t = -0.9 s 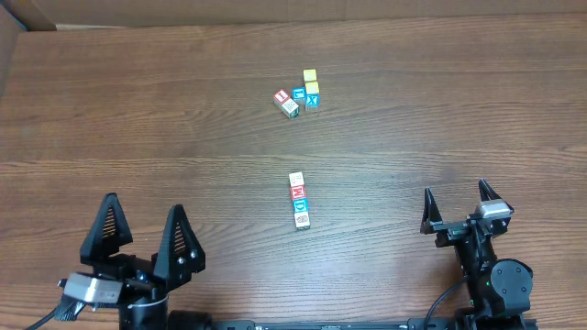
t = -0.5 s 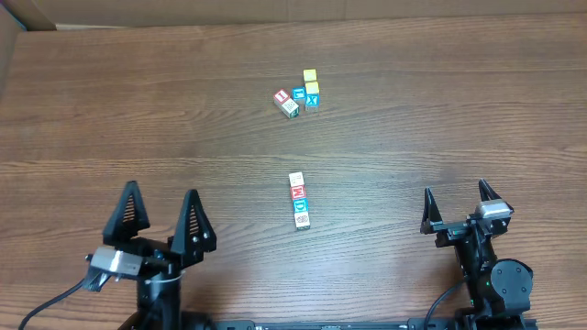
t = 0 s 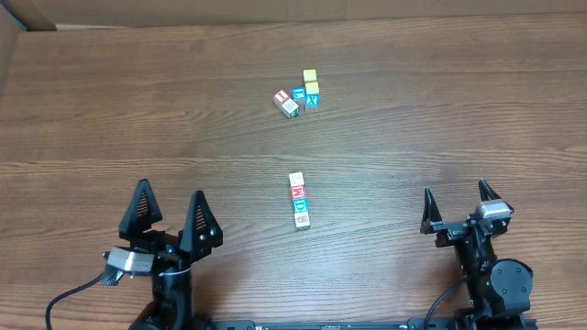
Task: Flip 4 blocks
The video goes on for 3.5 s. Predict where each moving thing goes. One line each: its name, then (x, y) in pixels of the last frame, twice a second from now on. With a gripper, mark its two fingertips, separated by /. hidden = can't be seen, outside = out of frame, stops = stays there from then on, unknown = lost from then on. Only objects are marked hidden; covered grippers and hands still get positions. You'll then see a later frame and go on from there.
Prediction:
robot's left gripper: (147, 181)/(196, 192) (175, 186)/(218, 185) (180, 194)/(227, 194) stops

